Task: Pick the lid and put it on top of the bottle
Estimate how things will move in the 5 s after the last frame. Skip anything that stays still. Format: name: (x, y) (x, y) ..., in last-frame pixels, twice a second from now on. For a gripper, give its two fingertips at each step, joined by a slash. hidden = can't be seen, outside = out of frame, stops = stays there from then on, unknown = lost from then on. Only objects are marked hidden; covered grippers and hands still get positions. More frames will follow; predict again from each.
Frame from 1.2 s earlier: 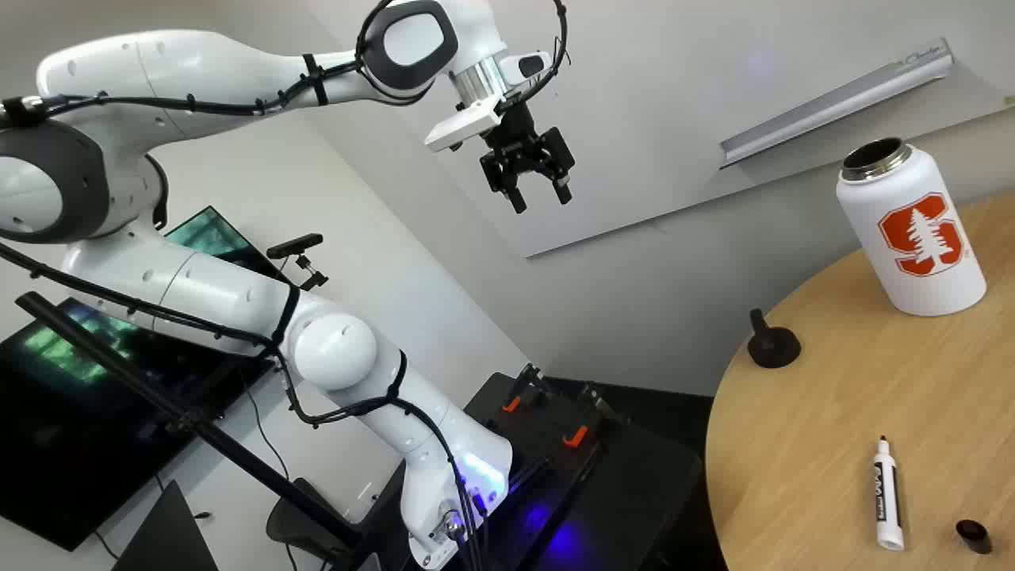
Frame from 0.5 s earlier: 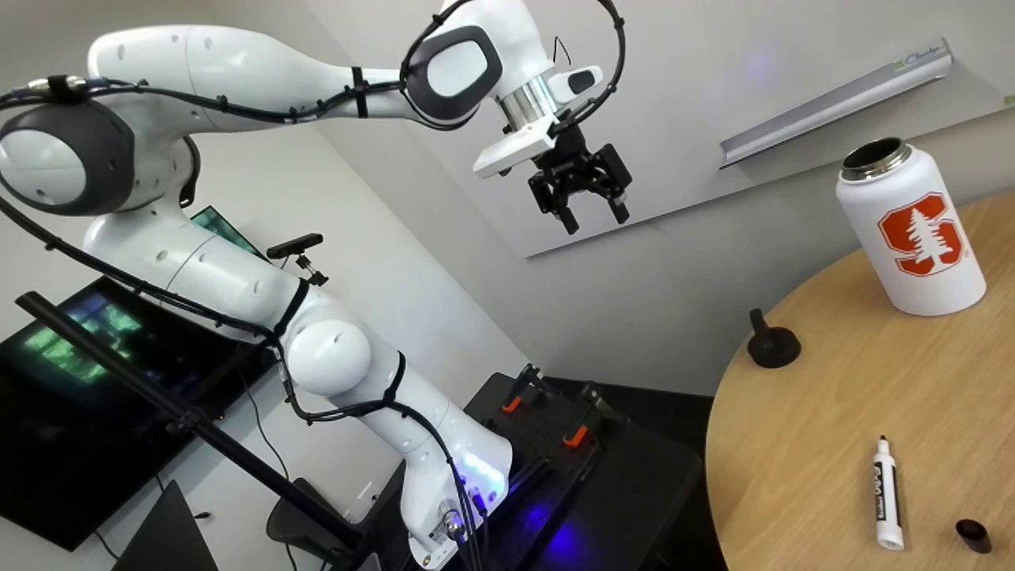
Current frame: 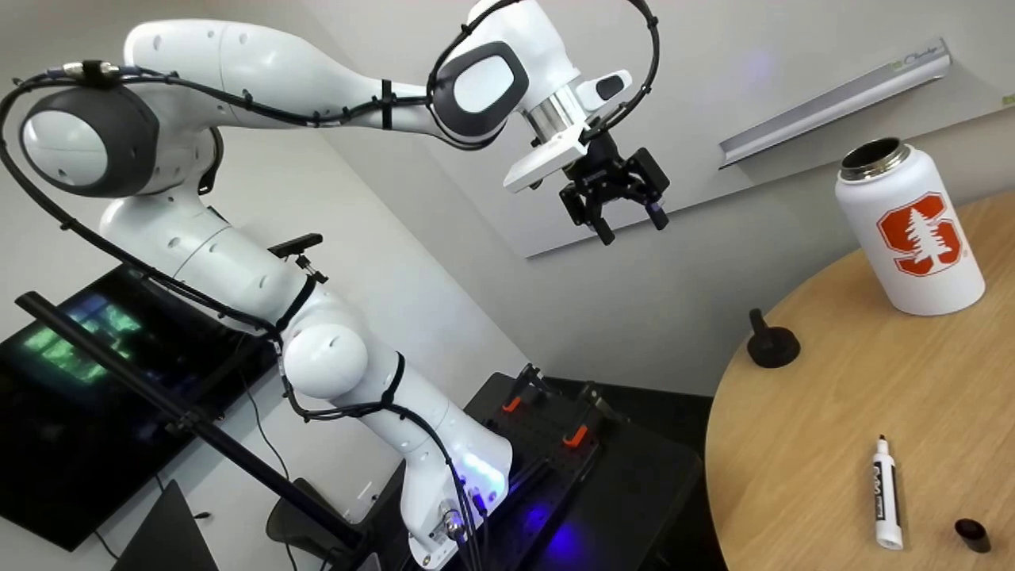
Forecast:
black bottle lid with loop handle: (772, 341) (772, 341) (772, 341) (772, 341) (772, 341) (772, 341) (772, 341) (769, 326) (740, 278) (734, 223) (739, 187)
gripper: (663, 225)/(613, 241) (672, 229)/(621, 247) (719, 264)/(668, 286) (762, 307)/(705, 326) (784, 307)/(725, 325) (792, 309)/(733, 326) (782, 322)/(751, 330) (773, 322)/(760, 326) (733, 269)/(721, 273) (710, 194)/(698, 200) (735, 171)/(720, 178)

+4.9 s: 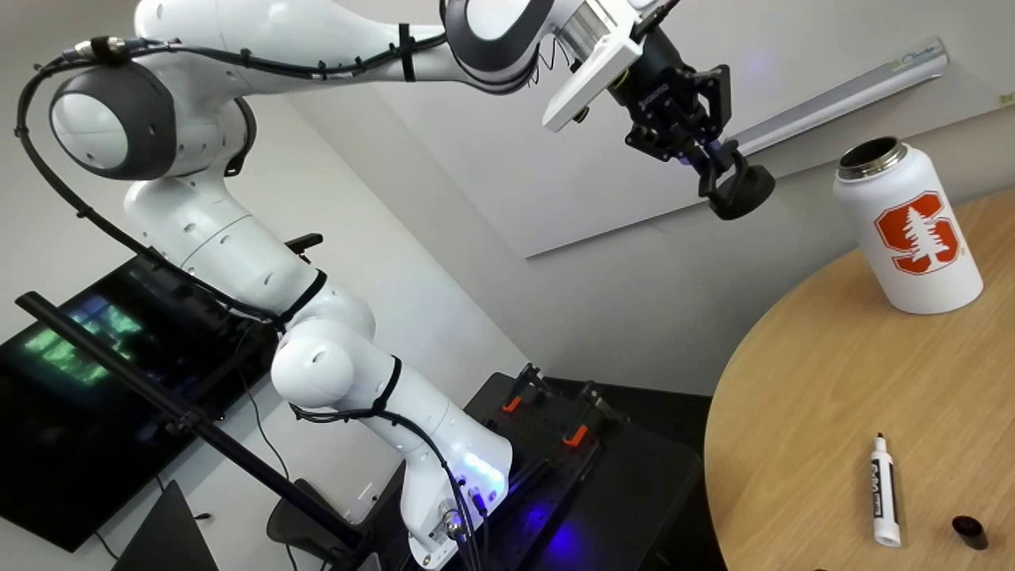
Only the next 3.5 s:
black bottle lid with loop handle: (737, 184) (745, 191) (790, 151) (824, 142) (858, 133) (863, 135) stops
gripper: (729, 167)/(715, 174) (736, 176)/(721, 183) (784, 134)/(768, 140) (829, 119)/(812, 124) (860, 110)/(842, 115) (862, 114)/(844, 118) (870, 110)/(839, 117) (890, 92)/(812, 113)

